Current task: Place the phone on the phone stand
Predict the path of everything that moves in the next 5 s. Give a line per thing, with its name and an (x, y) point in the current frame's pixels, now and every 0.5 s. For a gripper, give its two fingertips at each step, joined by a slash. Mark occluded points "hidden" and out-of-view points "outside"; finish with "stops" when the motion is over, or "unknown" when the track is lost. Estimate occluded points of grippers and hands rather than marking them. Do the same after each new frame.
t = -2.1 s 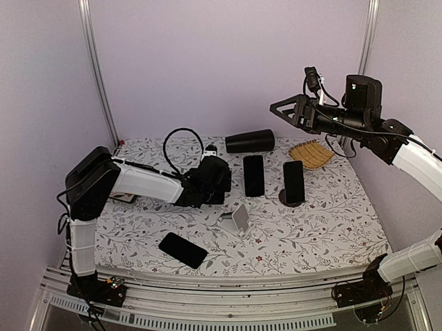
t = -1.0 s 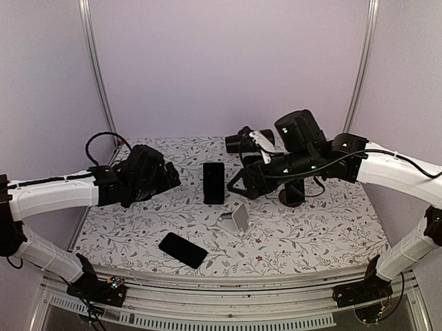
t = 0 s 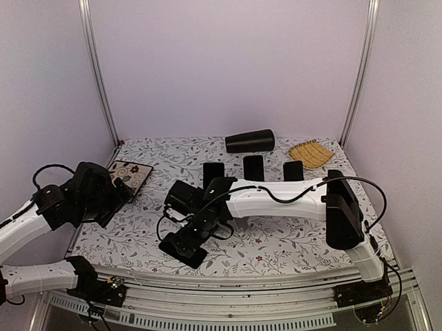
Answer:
black phone: (183, 250) (183, 250) (183, 250) (182, 243) (181, 238) (182, 238) (184, 234) (187, 218) (206, 188) (225, 185) (224, 179)
robot's left gripper: (114, 211)/(133, 191) (113, 216)/(129, 194) (126, 232)/(142, 211) (143, 238)/(156, 220) (152, 237)/(162, 223) (163, 233)/(168, 225) (168, 221)/(169, 220) (165, 200)/(165, 199) (191, 167)/(192, 166) (217, 164)/(218, 164) (216, 159)/(217, 159)
robot's right gripper: (180, 252)/(198, 235) (186, 263)/(202, 244) (188, 263)/(200, 246) (186, 258)/(200, 243) (184, 247)/(199, 235) (183, 248)/(198, 238) (180, 239)/(195, 231) (175, 226)/(195, 213) (193, 182)/(217, 172) (252, 194)/(268, 194) (254, 213)/(263, 213)

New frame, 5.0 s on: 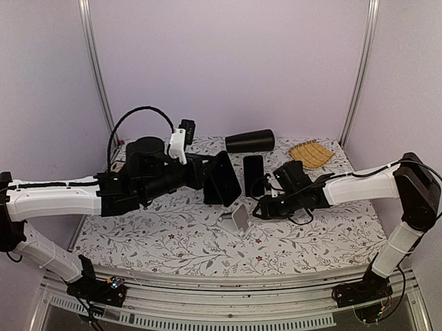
black phone: (224, 179) (217, 183) (214, 193) (221, 203) (227, 213) (233, 218) stops
robot's left gripper: (215, 159)/(216, 159) (206, 164)/(208, 165) (204, 174)/(206, 174) (216, 190)/(217, 191) (223, 195)/(223, 196) (229, 199)/(230, 200) (230, 198)/(232, 202) (227, 191)/(235, 204) (199, 155)/(215, 169) (151, 158)/(174, 155) (111, 179)/(134, 173)
robot's right gripper: (254, 213)/(263, 214) (247, 220)/(257, 219) (240, 228)/(250, 227) (251, 218)/(262, 219) (263, 198)/(275, 200) (266, 197)/(279, 199) (267, 197)/(279, 199) (265, 197)/(279, 199) (275, 178)/(299, 184) (326, 164)/(347, 173) (343, 175)/(365, 180)

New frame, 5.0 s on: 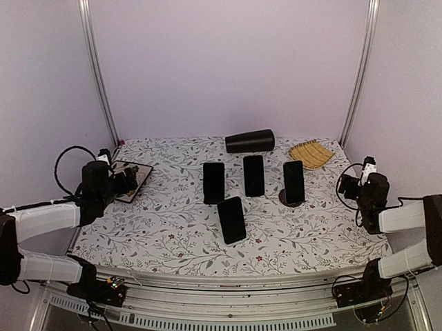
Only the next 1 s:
robot's left gripper: (112, 178)/(135, 172) (96, 171)/(120, 166) (98, 177)/(122, 176)
robot's right gripper: (344, 174)/(366, 180) (338, 170)/(361, 172) (335, 169)/(358, 169)

